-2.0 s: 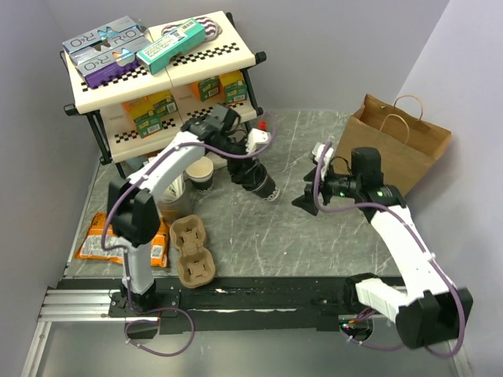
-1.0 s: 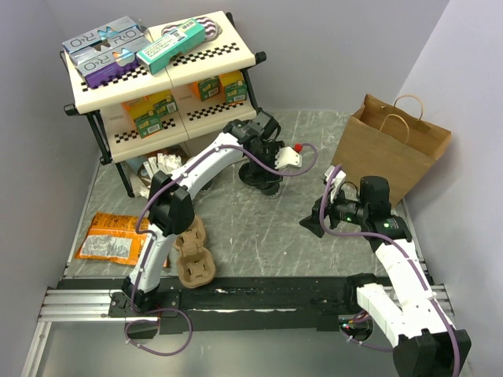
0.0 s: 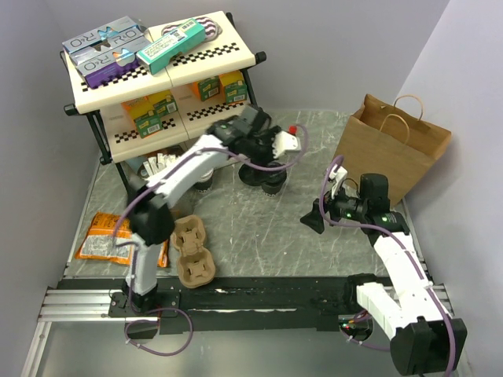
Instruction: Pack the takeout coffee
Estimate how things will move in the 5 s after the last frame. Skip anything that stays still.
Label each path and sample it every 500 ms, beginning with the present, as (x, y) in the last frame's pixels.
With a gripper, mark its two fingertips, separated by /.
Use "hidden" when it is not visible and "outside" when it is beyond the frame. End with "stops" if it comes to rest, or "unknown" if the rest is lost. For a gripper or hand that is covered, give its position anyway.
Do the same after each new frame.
cardboard cup carrier: (193, 251) (193, 251) (193, 251) (193, 251) (193, 251) (193, 251) (193, 251) (193, 251) (194, 251) (196, 248) (204, 240)
robot's left gripper: (272, 154)/(275, 180) (212, 203)/(217, 224) (197, 227)/(190, 248) (201, 232)/(186, 243) (196, 241)/(181, 250) (198, 242)/(183, 251) (198, 242)/(185, 250) (198, 243)/(186, 250) (198, 246)/(187, 252) (197, 242)/(188, 247) (202, 235)/(193, 242)
robot's right gripper: (300, 218)/(316, 202) (298, 206)/(313, 193) (294, 203)/(309, 192) (295, 201)/(310, 189) (295, 201)/(310, 189) (295, 201)/(310, 189) (295, 204)/(311, 193) stops

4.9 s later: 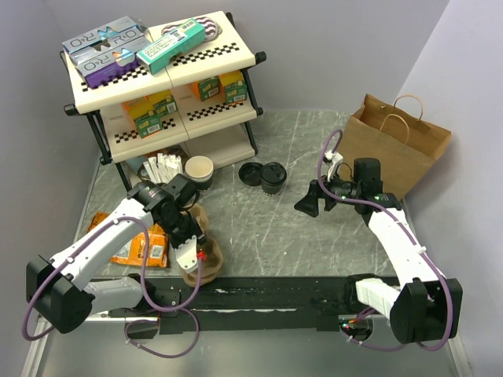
cardboard cup carrier: (199, 244) (230, 214) (256, 188) (256, 186) (256, 185) (256, 185) (256, 185) (259, 178) (270, 151) (295, 157) (317, 192)
brown paper bag: (389, 150) (389, 150) (389, 150) (389, 150) (389, 150) (389, 150) (388, 151) (372, 157) (350, 173) (340, 192) (340, 206)
robot's left gripper: (201, 236)/(192, 242) (236, 199)/(231, 208) (251, 181)/(250, 192) (251, 181)/(251, 192) (251, 180)/(251, 191) (251, 180)/(252, 191) (251, 180)/(251, 191) (252, 176)/(252, 187) (262, 136)/(266, 148) (297, 151)/(298, 164) (313, 184)/(310, 196)
robot's right gripper: (294, 205)/(309, 194) (311, 140)/(332, 118) (388, 93)/(415, 85) (407, 108)/(433, 100) (404, 122)/(427, 116) (401, 123)/(425, 116) (404, 122)/(416, 118) (396, 127)/(396, 127) (354, 167)/(354, 167) (349, 175)/(349, 175) (347, 190)/(347, 190)

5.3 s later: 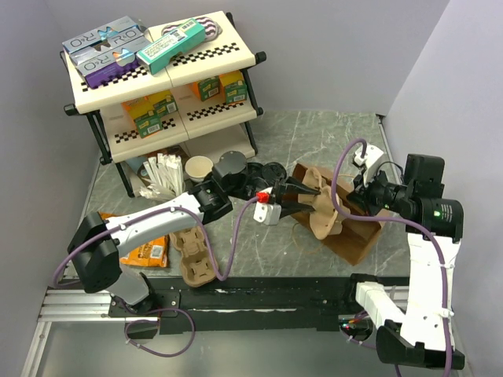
black lidded coffee cup: (273, 178) (273, 178) (273, 178) (273, 178) (273, 178) (273, 178) (273, 178) (273, 178) (273, 178) (270, 175) (263, 168)
cardboard cup carrier: (321, 202) (319, 217) (329, 220) (336, 223) (338, 225) (340, 227) (340, 228) (335, 228) hidden hidden hidden
brown paper bag: (341, 213) (340, 214) (340, 218) (336, 220) (329, 221) (324, 221) (320, 222) (317, 224) (316, 222) (314, 216) (314, 198)
robot's left gripper: (319, 196)/(316, 208) (316, 212)/(311, 222) (336, 208)/(330, 217) (329, 216)/(322, 225) (331, 214)/(325, 222) (333, 215)/(327, 223) (334, 210)/(329, 218) (325, 215)/(320, 222) (332, 205)/(320, 221) (329, 203)/(316, 229) (333, 207)/(326, 237)
robot's right gripper: (347, 195)/(347, 195) (347, 199)/(347, 199) (345, 199)/(345, 199) (342, 207)/(342, 207) (338, 209)/(338, 209) (335, 206)/(335, 206) (335, 207)/(335, 207) (334, 208)/(334, 208) (333, 206)/(333, 206) (332, 202)/(332, 202) (337, 187)/(337, 187)

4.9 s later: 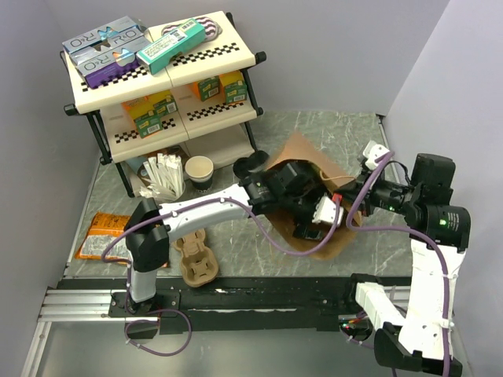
black lidded coffee cup: (262, 166) (266, 173) (283, 214) (310, 231) (320, 236) (315, 236) (314, 236) (319, 235) (322, 232) stops
brown paper bag: (310, 198) (324, 199) (345, 184) (350, 167) (355, 163) stops
robot's left gripper: (332, 208)/(323, 238) (343, 201)/(337, 232) (352, 163)/(346, 205) (308, 159)/(311, 197) (288, 190)/(291, 221) (304, 226)/(309, 249) (308, 237)/(312, 251) (310, 238)/(312, 243) (312, 239)/(312, 239) (301, 220)/(293, 248) (320, 214)/(300, 233)
robot's right gripper: (335, 189)/(335, 189) (347, 191)/(347, 191) (360, 174)/(360, 174) (361, 165)/(375, 160) (355, 182)/(385, 166) (344, 216)/(361, 196) (344, 219)/(361, 199) (344, 220)/(360, 200) stops

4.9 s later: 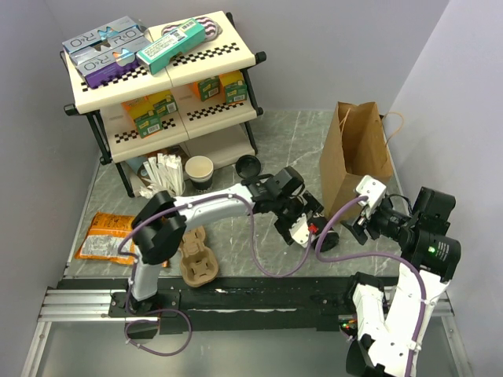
black lidded coffee cup: (323, 232) (323, 232) (324, 232) (326, 233) (316, 223) (295, 202) (283, 190) (281, 188) stops
robot's left gripper: (319, 211)/(300, 232) (325, 220)/(304, 237) (327, 222)/(309, 237) (324, 223)/(313, 241) (312, 201)/(311, 225) (285, 194)/(291, 215) (276, 179)/(284, 201) stops
robot's right gripper: (340, 219)/(356, 198) (340, 221)/(355, 200) (338, 223)/(353, 201) (335, 222)/(352, 201) (333, 216)/(348, 194) (321, 192)/(334, 175) (295, 182)/(307, 168) (284, 184)/(298, 169) (280, 187)/(294, 171) stops

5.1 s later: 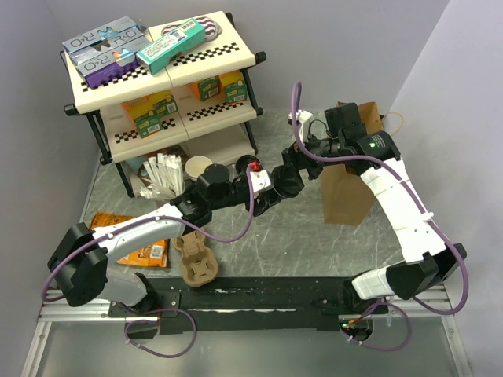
black lidded coffee cup: (281, 186) (281, 186) (296, 163) (326, 129) (358, 97) (376, 96) (378, 99) (381, 98) (384, 98) (386, 99) (388, 102)
brown paper bag: (355, 163) (355, 163) (355, 163) (355, 163) (355, 163) (355, 163) (350, 165) (347, 171) (344, 175) stops
robot's left gripper: (272, 179)/(280, 200) (271, 178)/(280, 199) (262, 172)/(275, 198) (281, 124)/(299, 151) (328, 145)/(346, 167) (335, 139)/(355, 151) (340, 151)/(346, 155) (336, 148)/(336, 148) (310, 133)/(311, 134) (317, 121)/(331, 140) (327, 144)/(331, 150)
robot's right gripper: (277, 185)/(292, 168) (278, 184)/(291, 169) (286, 172)/(301, 157) (326, 127)/(347, 117) (355, 97)/(383, 87) (376, 101)/(405, 98) (378, 106)/(406, 104) (381, 105)/(409, 103) (384, 105)/(411, 103) (386, 106)/(414, 105) (388, 110)/(416, 109)

